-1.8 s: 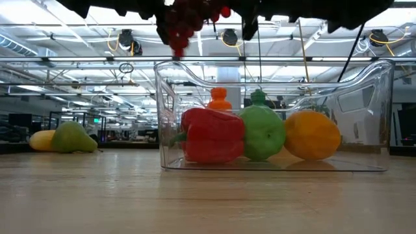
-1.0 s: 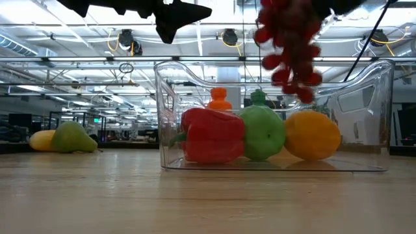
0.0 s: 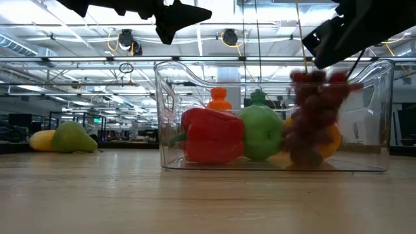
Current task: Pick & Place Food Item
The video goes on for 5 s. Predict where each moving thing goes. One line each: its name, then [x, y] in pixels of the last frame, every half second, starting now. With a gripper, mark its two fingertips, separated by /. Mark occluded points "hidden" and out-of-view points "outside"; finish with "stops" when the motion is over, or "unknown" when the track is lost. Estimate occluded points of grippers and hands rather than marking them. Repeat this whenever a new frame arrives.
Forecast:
red grape bunch: [318, 117] [311, 135] stops
green pear: [73, 138] [73, 138] [73, 138] [72, 138] [73, 138] [109, 138] [115, 138] [114, 138] [115, 139] [117, 139] [131, 111]
oblong yellow fruit: [49, 141] [49, 141] [49, 141] [50, 141] [52, 141] [61, 141] stops
robot's left gripper: [209, 12]/outside [161, 46]/[165, 28] [65, 90]/[84, 89] [61, 109]/[81, 112] [54, 132]/[78, 134] [96, 133]/[110, 127] [127, 100]/[126, 97] [125, 120]/[120, 124] [123, 132]/[114, 140] [117, 141]/[112, 150] [124, 127]/[125, 129]
robot's right gripper: [330, 52]/[315, 62] [342, 13]/[311, 44] outside/[307, 23] [338, 1]/[306, 30] stops

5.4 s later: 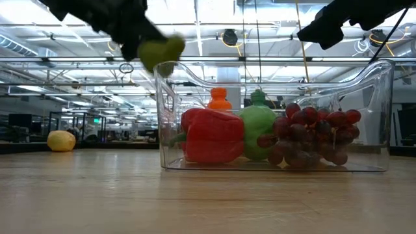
green pear: [161, 54] [196, 18] [208, 12] [214, 14] [219, 15] [219, 15] [234, 39] [250, 62] [265, 86] [255, 99] [245, 112]
red bell pepper: [211, 136] [211, 136] [211, 136] [211, 136] [211, 136] [211, 136] [211, 136] [211, 136] [211, 136] [204, 136] [197, 136]
robot's left gripper: [165, 59]/[167, 45] [199, 13]/outside [221, 17]/outside [221, 15]/outside [221, 15]/outside [221, 15]/outside [221, 19]/outside [208, 21]/outside [207, 29]/[208, 1] [207, 30]/[208, 2] [206, 35]/[208, 7]
robot's right gripper: [318, 11]/[296, 35] outside/[254, 10] outside outside outside outside outside outside [264, 30]/[264, 30] [266, 77]/[266, 77] [264, 71]/[261, 77]

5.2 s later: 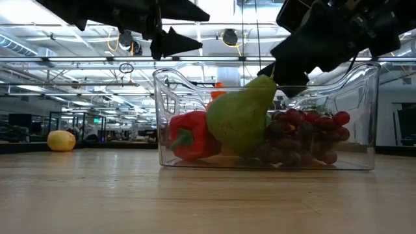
oblong yellow fruit: [61, 141] [61, 141] [61, 141] [61, 141] [70, 141] [102, 107] [149, 50] [192, 13] [211, 9] [214, 8] [231, 37]
robot's left gripper: [202, 42]/[207, 16] [141, 72]/[157, 60] [53, 103]/[83, 108] [35, 127]/[67, 137] [55, 140]/[79, 148] [94, 136]/[106, 137] [160, 59]/[162, 47] [183, 35]/[182, 19] [207, 28]/[205, 11] [207, 29]/[206, 10] outside
robot's right gripper: [264, 58]/[255, 76] [273, 20]/[252, 59] [275, 20]/[253, 58] [273, 14]/[252, 54] [274, 14]/[253, 55] outside/[256, 37] [251, 18]/[248, 45] outside/[223, 34] outside/[217, 12] outside/[216, 13] [237, 1]/[234, 17]

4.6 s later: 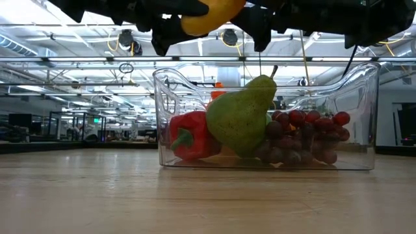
red grape bunch: [303, 138] [303, 138] [324, 138] [330, 138] stops
green pear: [241, 118] [241, 118] [262, 117] [267, 116] stops
oblong yellow fruit: [214, 8] [236, 44] [250, 74] [277, 86] [283, 88] stops
clear plastic bin: [267, 120] [267, 120] [286, 118] [292, 117] stops
red bell pepper: [194, 136] [194, 136] [203, 136] stops
robot's left gripper: [207, 29]/[206, 10] outside [179, 13]/outside [179, 18]/outside [144, 7]/outside [118, 25]/[107, 14] [107, 54]/[99, 42] [109, 68]/[102, 55] stops
robot's right gripper: outside/[217, 12] [241, 20]/[239, 33] [252, 71]/[249, 78] [281, 56]/[261, 68] outside/[306, 8] outside/[340, 27] [375, 12]/[340, 41] [369, 20]/[333, 49] [396, 25]/[343, 51] [396, 21]/[343, 49] [396, 21]/[343, 49]

